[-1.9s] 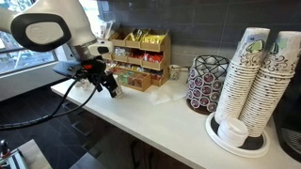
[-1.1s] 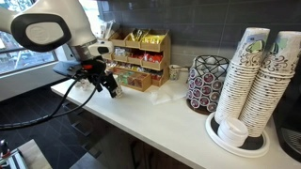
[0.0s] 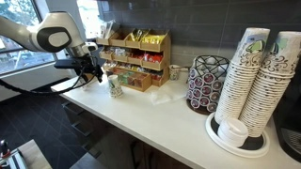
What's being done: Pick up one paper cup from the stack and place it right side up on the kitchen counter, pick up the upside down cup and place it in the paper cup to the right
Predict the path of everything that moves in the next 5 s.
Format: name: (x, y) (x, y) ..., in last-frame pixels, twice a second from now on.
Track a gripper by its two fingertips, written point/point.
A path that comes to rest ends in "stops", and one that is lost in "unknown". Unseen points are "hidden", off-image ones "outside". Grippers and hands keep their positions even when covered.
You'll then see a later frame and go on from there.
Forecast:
patterned paper cup: (115, 86) (115, 86) (115, 86) (115, 86) (115, 86) (115, 86) (115, 86) (116, 85) (119, 77) (120, 66) (120, 60)
patterned paper cup: (115, 87) (115, 87) (115, 87) (115, 87) (115, 87) (116, 87) (116, 87) (116, 87) (121, 85) stops
gripper: (101, 82)/(88, 82) (102, 81)/(89, 81) (110, 78)/(100, 75) (118, 77)/(109, 74) (120, 79)/(111, 76) (119, 79)/(111, 75) (117, 79)/(108, 74) (118, 79)/(111, 76) (120, 70)/(114, 68) (120, 58)/(114, 57) (121, 50)/(114, 51)

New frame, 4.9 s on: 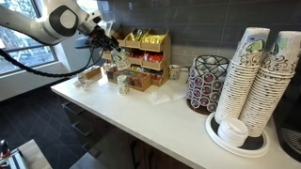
patterned paper cup: (120, 59) (119, 68) (120, 80) (121, 88) (122, 92) (122, 96) (120, 98) (118, 101) (115, 103) (108, 105) (115, 103)
gripper: (120, 51)/(114, 51) (119, 57)/(112, 60) (120, 68)/(114, 73) (120, 80)/(113, 85) (122, 83)/(115, 88) (121, 86)/(114, 91) (121, 86)/(111, 91) (121, 87)/(110, 91) (121, 87)/(109, 91) (117, 92)/(107, 93) (117, 90)/(108, 89)

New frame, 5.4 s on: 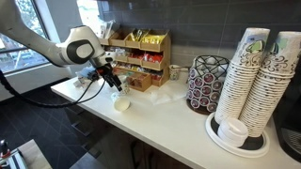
patterned paper cup: (120, 102) (117, 103) (111, 105) (112, 106) (116, 104) (119, 99) (123, 95) (127, 91) (133, 89) stops
gripper: (121, 90)/(113, 87) (123, 90)/(115, 86) (129, 99)/(122, 93) (121, 107)/(118, 99) (116, 107)/(115, 96) (114, 100)/(115, 94) (117, 92)/(117, 91) (126, 87)/(126, 87) (132, 85)/(130, 84) (135, 84)/(129, 80) (126, 78)/(119, 72)

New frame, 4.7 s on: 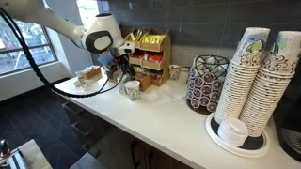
gripper: (134, 80)/(126, 75) (125, 77)/(118, 71) (126, 77)/(119, 70) (123, 77)/(121, 69) (121, 78)/(120, 69) (121, 77)/(120, 69) (117, 82)/(117, 74) (118, 86)/(119, 78) (119, 88)/(121, 81) (119, 83)/(120, 81) (116, 83)/(116, 82)

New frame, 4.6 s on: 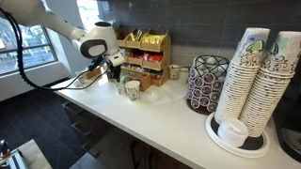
patterned paper cup: (121, 84) (118, 84) (114, 84) (111, 87) (105, 89) (94, 91) (87, 92) (88, 92) (94, 91) (92, 91) (87, 92)
gripper: (119, 82)/(119, 81) (115, 83)/(115, 83) (111, 88)/(112, 87) (108, 96)/(109, 93) (106, 98)/(109, 90) (104, 87)/(105, 78) (102, 82)/(101, 74) (102, 82)/(102, 74) (102, 80)/(100, 73) (101, 78)/(96, 74) (100, 78)/(95, 74)

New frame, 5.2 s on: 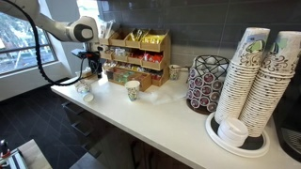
patterned paper cup: (85, 92) (90, 91) (94, 91) (92, 91) (93, 92) (92, 93) (92, 93) (91, 93) (91, 93) (91, 90) (91, 86)
gripper: (100, 78)/(94, 74) (96, 80)/(88, 77) (96, 83)/(88, 81) (100, 85)/(93, 84) (100, 85)/(97, 85) (100, 84)/(100, 84) (100, 83)/(98, 82) (99, 86)/(93, 85) (100, 89)/(94, 88) (99, 89)/(98, 89) (100, 84)/(100, 84)

